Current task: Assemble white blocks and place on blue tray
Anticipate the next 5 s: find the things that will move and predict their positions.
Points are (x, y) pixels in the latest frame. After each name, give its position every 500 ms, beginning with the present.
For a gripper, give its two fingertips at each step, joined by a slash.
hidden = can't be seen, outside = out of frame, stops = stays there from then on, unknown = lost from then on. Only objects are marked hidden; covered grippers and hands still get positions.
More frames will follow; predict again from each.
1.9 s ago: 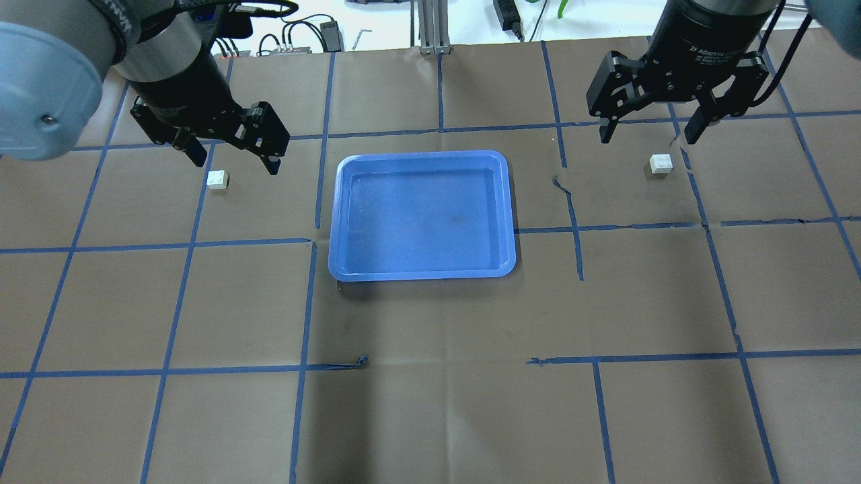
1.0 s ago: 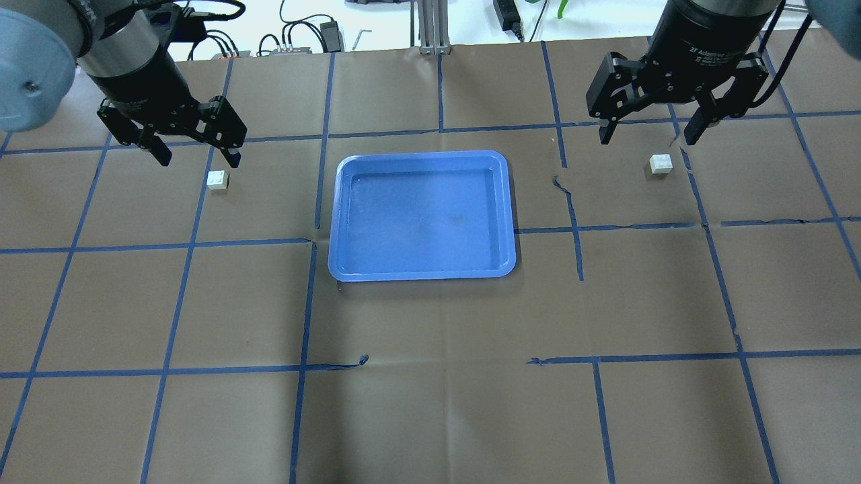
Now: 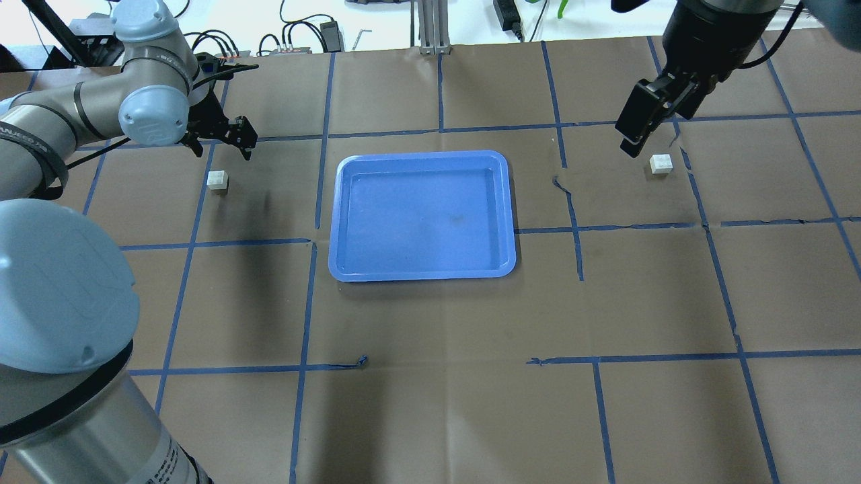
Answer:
small white block: (217, 180) (217, 180) (217, 180) (214, 179) (225, 172) (238, 165) hidden hidden (412, 220) stops
robot's left gripper: (202, 152)/(246, 154) (193, 163)/(236, 166) (192, 176)/(232, 177) (198, 181)/(227, 182) (207, 174)/(223, 176) (281, 167)/(297, 172) (368, 198)/(381, 209) (396, 210)/(401, 225) (409, 214)/(410, 230) (414, 215)/(415, 231) (413, 208)/(416, 236)
robot's right gripper: (631, 151)/(681, 117) (713, 142)/(711, 94) (750, 131)/(726, 85) (723, 154)/(710, 114) (693, 172)/(682, 134) (676, 178)/(668, 140) (670, 179)/(663, 142) (664, 174)/(659, 150) (663, 168)/(660, 153) (674, 154)/(670, 138) (669, 173)/(664, 156)

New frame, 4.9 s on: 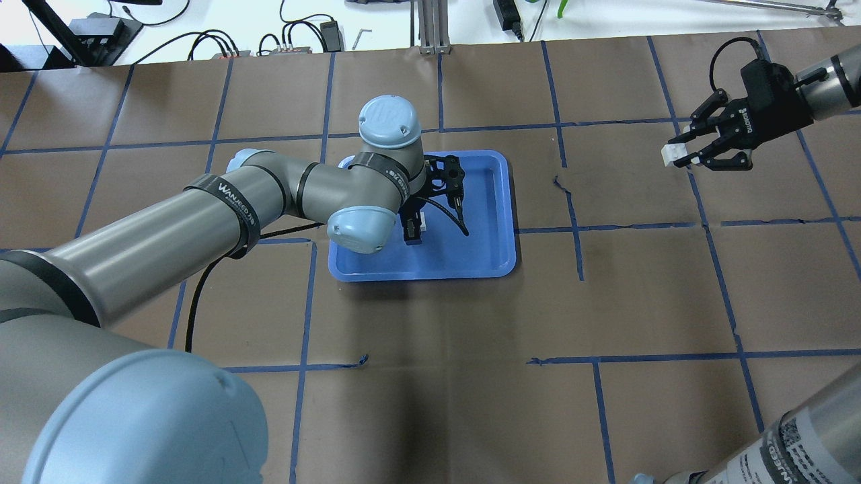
small white block: (674, 155) (633, 163) (592, 171) (538, 182) (484, 194) (453, 205) (441, 215) (437, 218) (433, 220) stops
robot's left gripper: (413, 212)/(416, 236) (402, 180)/(408, 222) (360, 160)/(369, 207) (319, 167)/(330, 220) (254, 157)/(292, 203) (186, 150)/(252, 171) (154, 142)/(228, 151) stops
robot's right gripper: (674, 163)/(670, 146) (646, 190)/(641, 172) (599, 187)/(594, 169) (536, 191)/(534, 174) (475, 203)/(476, 186) (449, 215)/(450, 199) (438, 224)/(439, 208) (436, 225)/(437, 209) (432, 227)/(434, 211) stops

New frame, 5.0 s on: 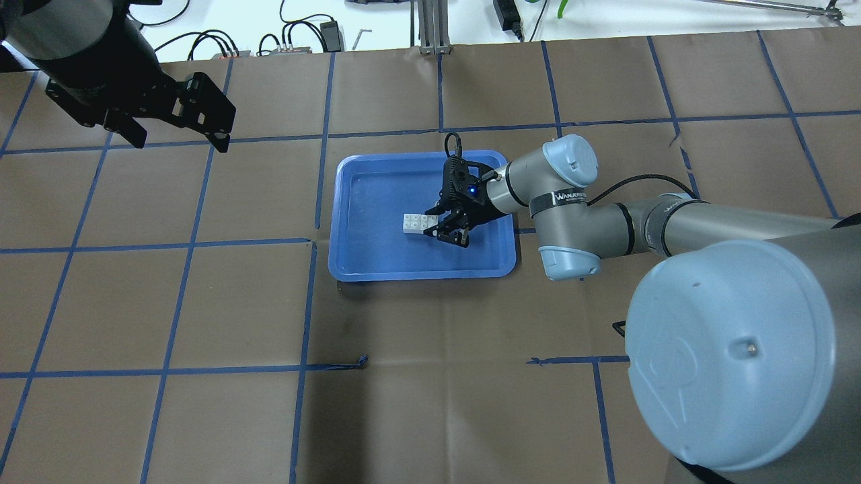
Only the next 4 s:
robot's left gripper: (148, 143)/(224, 146) (149, 143)/(224, 146) (151, 143)/(226, 147) (153, 145)/(229, 149) (150, 165)/(226, 170) (157, 159)/(232, 163) (159, 159)/(234, 160) (173, 151)/(249, 148) (178, 144)/(253, 141)
robot's right gripper: (428, 232)/(429, 216) (428, 234)/(429, 218) (427, 232)/(429, 216) (427, 234)/(429, 213) (427, 234)/(429, 211) (443, 223)/(456, 185) (481, 211)/(511, 180) (538, 197)/(587, 180) (585, 184)/(652, 179)

